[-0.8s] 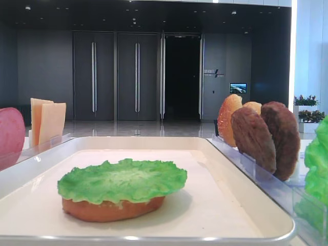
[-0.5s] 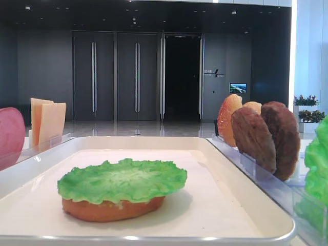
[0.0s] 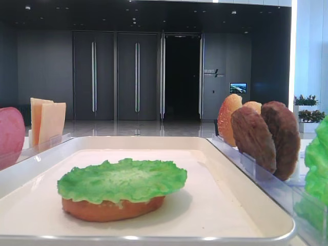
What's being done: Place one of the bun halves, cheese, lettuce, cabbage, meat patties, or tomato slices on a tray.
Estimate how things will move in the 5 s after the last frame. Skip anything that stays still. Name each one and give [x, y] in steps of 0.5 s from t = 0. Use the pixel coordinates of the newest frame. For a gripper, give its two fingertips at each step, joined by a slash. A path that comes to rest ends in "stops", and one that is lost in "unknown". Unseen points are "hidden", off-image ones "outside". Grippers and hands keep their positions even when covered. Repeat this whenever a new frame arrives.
red tomato slice: [5, 139] [5, 139] [5, 139] [5, 139] [5, 139] [6, 139] [7, 140] [8, 140] [38, 118] [76, 93] [125, 109]
robot's left gripper: outside outside outside outside outside outside/[24, 100] outside/[39, 127] [2, 137]/[17, 137] [4, 124]/[9, 124] [67, 82]/[71, 79] [124, 90]/[127, 85]

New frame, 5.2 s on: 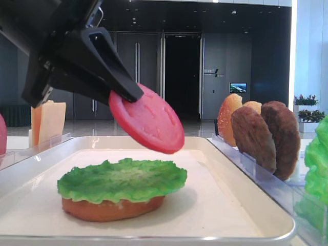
red tomato slice: [147, 118] [144, 134] [133, 150] [131, 151] [123, 173] stops
robot's left gripper: [139, 101]/[142, 96] [138, 117]/[142, 112] [123, 140]/[128, 135] [123, 141]/[127, 137] [96, 167]/[135, 129] [98, 128]/[135, 91] [60, 88]/[91, 65] outside outside stops

